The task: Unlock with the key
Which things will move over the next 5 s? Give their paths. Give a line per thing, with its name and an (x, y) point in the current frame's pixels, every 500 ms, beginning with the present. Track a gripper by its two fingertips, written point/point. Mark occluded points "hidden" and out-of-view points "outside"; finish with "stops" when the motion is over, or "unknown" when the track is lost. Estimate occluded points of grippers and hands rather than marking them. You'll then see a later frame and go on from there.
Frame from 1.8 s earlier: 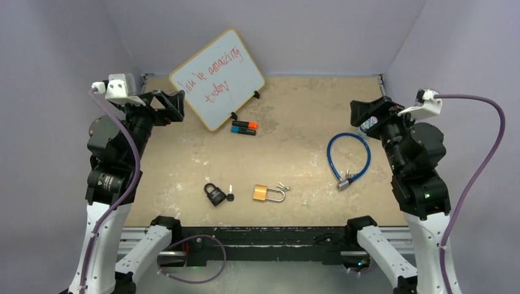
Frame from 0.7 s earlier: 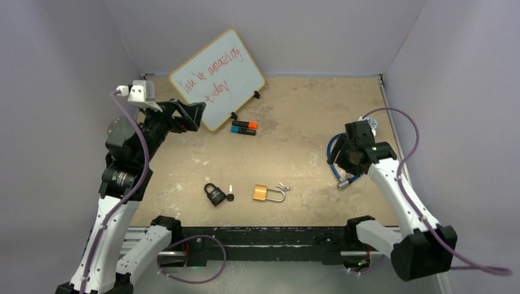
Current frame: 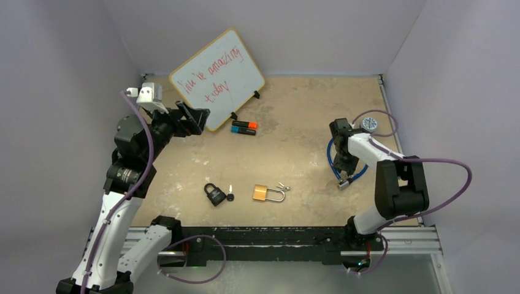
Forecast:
small silver keys on a ring: (348, 175) (348, 175) (348, 175) (347, 175) (346, 175) (345, 161) (302, 132) (268, 122) (257, 124) stops
robot's left gripper: (185, 109)/(208, 109) (186, 110)/(209, 109) (186, 110)/(209, 109) (186, 112)/(209, 111) (187, 114)/(209, 112) (191, 116)/(213, 114) (221, 119)/(235, 122) (247, 122)/(254, 125) (246, 120)/(251, 124) (248, 122)/(250, 125) (250, 121)/(251, 122)
robot's right gripper: (342, 171)/(349, 174) (343, 169)/(349, 171) (345, 169)/(350, 171) (346, 169)/(351, 172) (348, 171)/(348, 171) (351, 153)/(351, 153) (307, 112)/(307, 112) (260, 108)/(260, 108) (252, 113)/(252, 113) stops

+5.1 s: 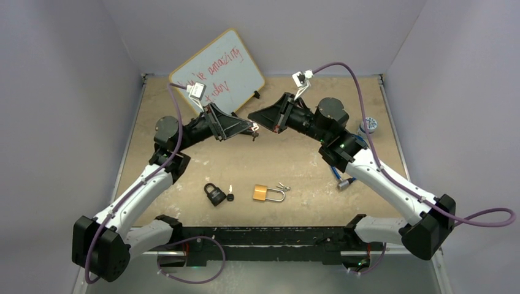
small silver keys on a ring: (254, 128) (254, 128) (254, 128) (255, 131) (257, 135) (257, 137) (254, 139) (253, 141) (279, 133) (336, 163) hidden
robot's left gripper: (251, 122)/(252, 122) (253, 122)/(253, 122) (253, 122)/(253, 122) (252, 121)/(252, 121) (251, 121)/(250, 122) (251, 122)/(250, 123) (251, 123)/(251, 123) (251, 123)/(251, 123) (242, 119)/(252, 117) (287, 151)/(302, 149) (312, 164)/(328, 163)
robot's right gripper: (249, 115)/(249, 115) (247, 115)/(248, 115) (257, 122)/(260, 121) (252, 125)/(252, 125) (256, 128)/(256, 128) (255, 132)/(255, 132) (251, 133)/(252, 133) (250, 132)/(250, 132) (277, 130)/(277, 130) (342, 147)/(342, 147) (360, 161)/(360, 161)

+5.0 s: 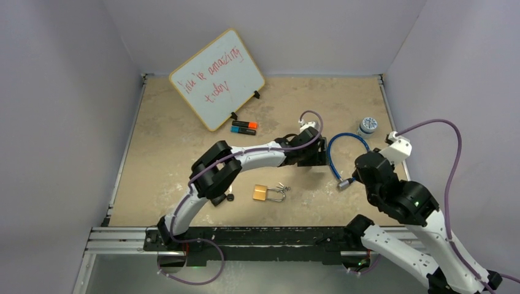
blue cable lock: (349, 161) (349, 161) (343, 159) (312, 153) (288, 150) (288, 151) (287, 151) (287, 150) (270, 140) (286, 137) (297, 125)
small silver keys on a ring: hidden hidden hidden (323, 173) (320, 177) (316, 184) (316, 189) (315, 191) (294, 185) (286, 176) (303, 164)
robot's left gripper: (313, 163)/(328, 163) (319, 158)/(333, 158) (323, 156)/(327, 156) (284, 146)/(286, 146) (266, 159)/(280, 152) (277, 150)/(294, 153) (295, 160)/(307, 166) (300, 161)/(302, 161) (289, 144)/(291, 144) (302, 134)/(303, 133) (302, 115)/(303, 114)
robot's right gripper: (360, 162)/(360, 162) (366, 171)/(366, 171) (370, 176)/(370, 176) (343, 171)/(343, 171) (319, 170)/(319, 170) (318, 180)/(318, 180) (319, 185)/(319, 185) (317, 186)/(317, 186) (294, 183)/(294, 183) (286, 173)/(286, 173) (302, 155)/(302, 155)

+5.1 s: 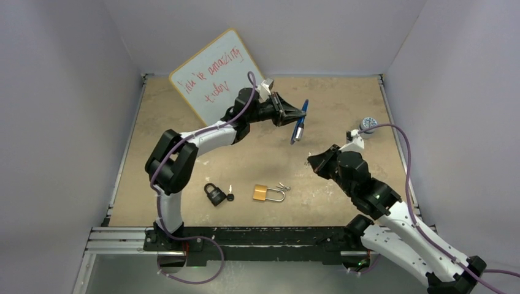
blue cable lock: (300, 122) (293, 131) (286, 140) (280, 148) (276, 151) (280, 144) (287, 124) (289, 120) (288, 119) (277, 116) (250, 128)
small silver keys on a ring: (308, 160) (308, 164) (308, 169) (308, 172) (305, 174) (293, 171) (284, 164) (283, 160) (284, 155) (289, 151) (285, 154)
robot's left gripper: (305, 115)/(305, 114) (304, 131)/(304, 130) (281, 142)/(281, 141) (272, 147)/(275, 142) (268, 152)/(270, 151) (277, 143)/(278, 142) (281, 122)/(282, 120) (282, 117)/(282, 115) (282, 116)/(282, 114) (274, 116)/(275, 113) (264, 121)/(265, 119)
robot's right gripper: (309, 158)/(309, 158) (315, 167)/(315, 167) (311, 168)/(311, 168) (309, 168)/(309, 168) (307, 171)/(307, 171) (290, 169)/(290, 169) (283, 161)/(283, 161) (284, 158)/(284, 158) (284, 151)/(284, 151) stops

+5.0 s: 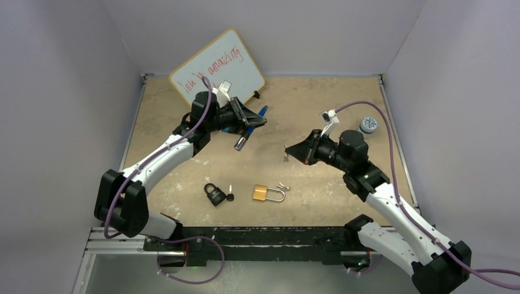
blue cable lock: (251, 128) (229, 141) (227, 148) (227, 153) stops
small silver keys on a ring: (286, 153) (270, 158) (258, 165) (251, 167) (249, 165) (248, 163) stops
robot's left gripper: (264, 122)/(265, 120) (245, 127)/(247, 124) (239, 135)/(240, 132) stops
robot's right gripper: (286, 149)/(286, 149) (270, 155)/(270, 155) (253, 163)/(253, 163) (250, 164)/(250, 164) (249, 162)/(249, 162) (248, 159)/(248, 159) (248, 159)/(248, 159) (249, 159)/(249, 159) (250, 160)/(250, 160) (249, 158)/(249, 158) (247, 156)/(247, 156)

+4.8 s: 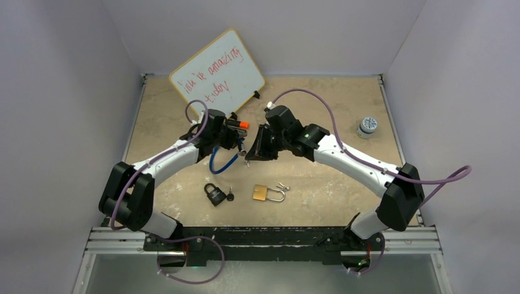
blue cable lock: (227, 153) (227, 153) (227, 153) (227, 153) (227, 154) (227, 154) (225, 154) (226, 154) (231, 154) (238, 156) (240, 151)

